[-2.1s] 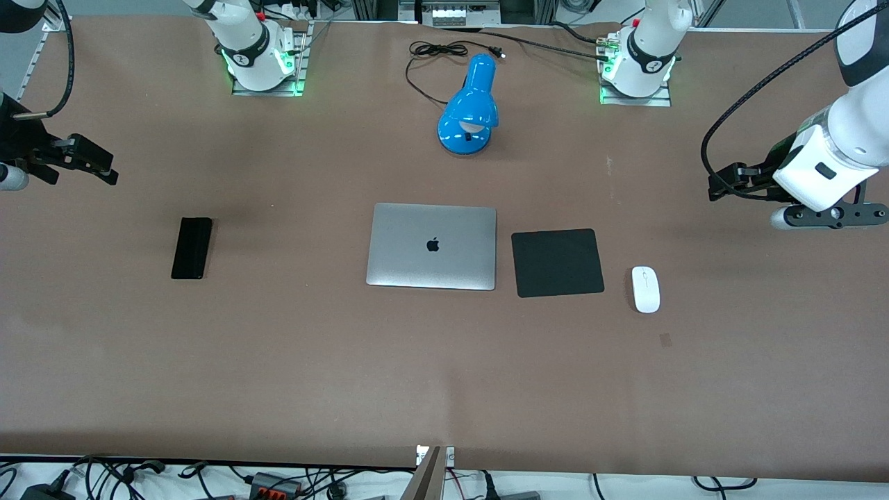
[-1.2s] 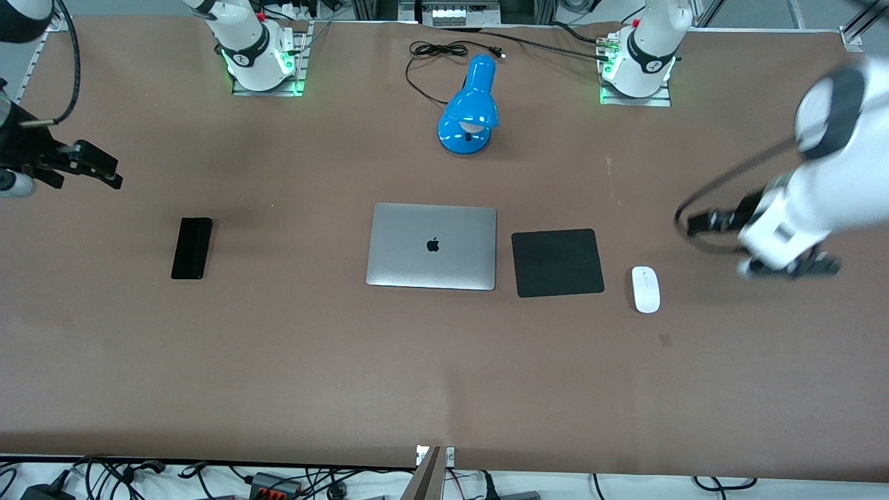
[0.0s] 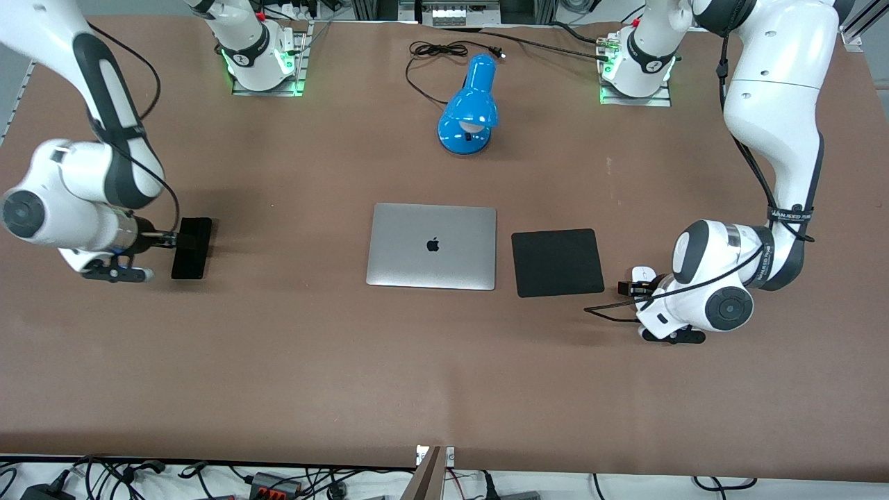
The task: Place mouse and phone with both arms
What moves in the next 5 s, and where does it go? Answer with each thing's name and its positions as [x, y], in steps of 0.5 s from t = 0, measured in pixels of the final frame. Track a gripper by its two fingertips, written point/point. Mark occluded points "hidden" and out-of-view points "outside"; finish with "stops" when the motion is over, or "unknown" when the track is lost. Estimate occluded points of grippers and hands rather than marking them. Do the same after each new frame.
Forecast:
black smartphone: [192, 249] [192, 249] [192, 249] [192, 249] [192, 249] [191, 249] [217, 251] [261, 254] [308, 258] [327, 255] [334, 253]
white computer mouse: [646, 289] [646, 289] [646, 289] [647, 290] [646, 290] [588, 264] [556, 255] stops
robot's left gripper: [624, 286]/[662, 288] [629, 285]/[666, 288] [629, 284]/[665, 287] [630, 285]/[660, 287] [631, 287]/[655, 288] [569, 260]/[593, 261] [536, 249]/[559, 251] [534, 251]/[562, 253] [570, 259]/[608, 258] [649, 252]/[693, 245] [715, 208]/[766, 196]
robot's right gripper: [155, 241]/[192, 244] [171, 244]/[206, 246] [171, 243]/[205, 245] [174, 242]/[208, 244] [178, 244]/[206, 245] [178, 244]/[205, 245] [190, 250]/[220, 249] [251, 250]/[281, 249] [291, 255]/[319, 255] [312, 251]/[340, 252] [318, 248]/[347, 249]

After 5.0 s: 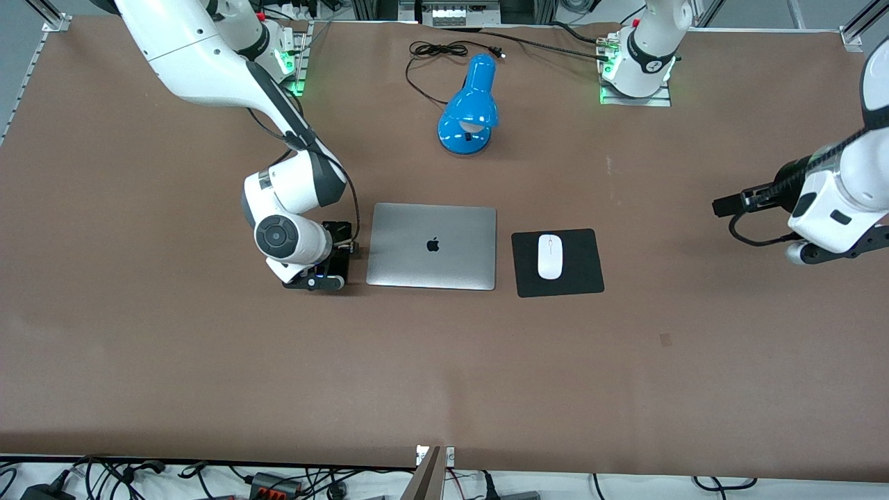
robot's left gripper: [715, 209]/[766, 196] [694, 196]/[745, 185] [697, 191]/[748, 180] [686, 181]/[739, 172] [691, 185]/[744, 176] stops
robot's right gripper: [319, 248]/[347, 249] [326, 246]/[354, 246] [323, 248]/[358, 250] [296, 255]/[336, 258] [213, 266]/[261, 269] [112, 263]/[165, 267] [44, 249]/[100, 251] [50, 224]/[105, 225] [70, 195]/[123, 195] [69, 186]/[122, 187] [61, 176]/[114, 177]

